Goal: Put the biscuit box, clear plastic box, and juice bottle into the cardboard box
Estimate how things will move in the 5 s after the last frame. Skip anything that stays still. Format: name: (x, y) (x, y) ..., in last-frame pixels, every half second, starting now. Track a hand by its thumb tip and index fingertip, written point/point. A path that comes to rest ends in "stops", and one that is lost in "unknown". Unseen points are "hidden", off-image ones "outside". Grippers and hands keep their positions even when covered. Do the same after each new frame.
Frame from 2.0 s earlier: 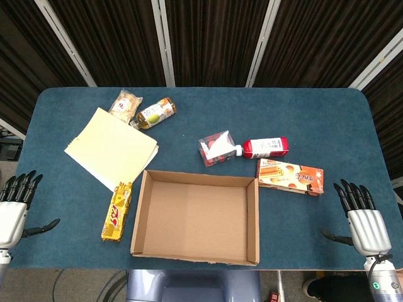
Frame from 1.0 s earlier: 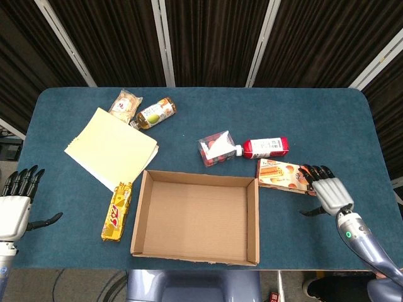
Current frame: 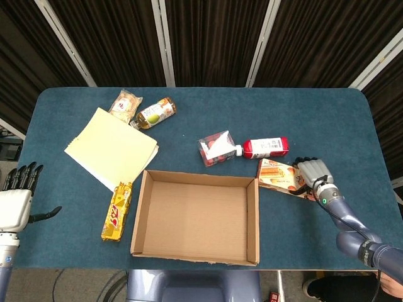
orange biscuit box: (290, 180) (294, 162) (286, 152) (218, 179) (185, 200) (189, 216) stops
left robot hand: (61, 207)/(43, 165) (58, 208)/(38, 166) (60, 209)/(41, 166) (65, 212)/(48, 169) (65, 214)/(49, 171) (64, 215)/(46, 171) (63, 214)/(45, 170) (63, 211)/(45, 168) (62, 209)/(44, 167) stops
right robot hand: (290, 191)/(293, 164) (298, 177)/(302, 148) (292, 170)/(293, 137) (228, 195)/(220, 159) (196, 211)/(185, 174) (201, 214)/(184, 171) (212, 201)/(195, 158) (224, 185)/(208, 149) (220, 175)/(203, 142) (218, 171)/(199, 140) (218, 166)/(202, 136)

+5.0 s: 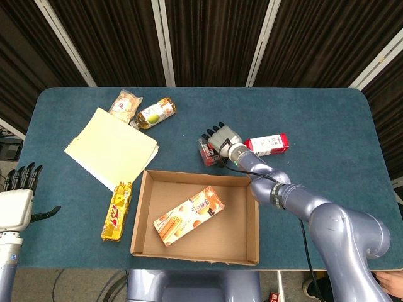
clear plastic box with red contents: (217, 148) (213, 154) (208, 154) (205, 149) (205, 186) (213, 206) stops
left robot hand: (60, 206)/(42, 166) (60, 206)/(40, 166) (57, 209)/(37, 167) (56, 210)/(34, 167) (55, 211)/(33, 167) (54, 213)/(32, 169) (55, 212)/(34, 169) (63, 213)/(44, 170) (70, 212)/(54, 170) (72, 210)/(58, 170) (71, 209)/(56, 169)
right robot hand: (218, 166)/(202, 135) (215, 167)/(203, 139) (210, 166)/(195, 138) (207, 164)/(191, 130) (208, 201)/(191, 166) (213, 205)/(200, 171) (239, 193)/(222, 148) (257, 164)/(241, 124) (267, 167)/(255, 132) (266, 168)/(253, 136) (264, 161)/(255, 135)

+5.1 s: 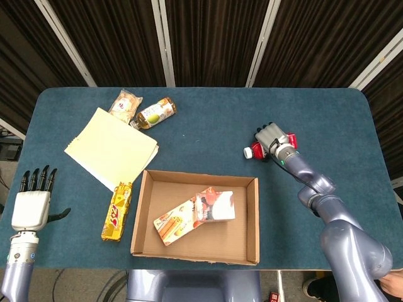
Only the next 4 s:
red juice bottle: (272, 146) (269, 142) (252, 144) (221, 160) (195, 185) (180, 199) (167, 203) (157, 204) (157, 204)
left robot hand: (71, 208)/(56, 169) (70, 209)/(55, 169) (70, 212)/(55, 170) (70, 217)/(56, 174) (73, 221)/(60, 177) (75, 222)/(63, 178) (75, 221)/(63, 177) (72, 221)/(59, 177) (73, 222)/(59, 177)
right robot hand: (263, 160)/(255, 135) (260, 154)/(251, 131) (245, 160)/(231, 136) (213, 181)/(195, 154) (191, 211)/(165, 180) (188, 227)/(157, 191) (191, 230)/(157, 186) (199, 220)/(169, 163) (244, 162)/(237, 114)

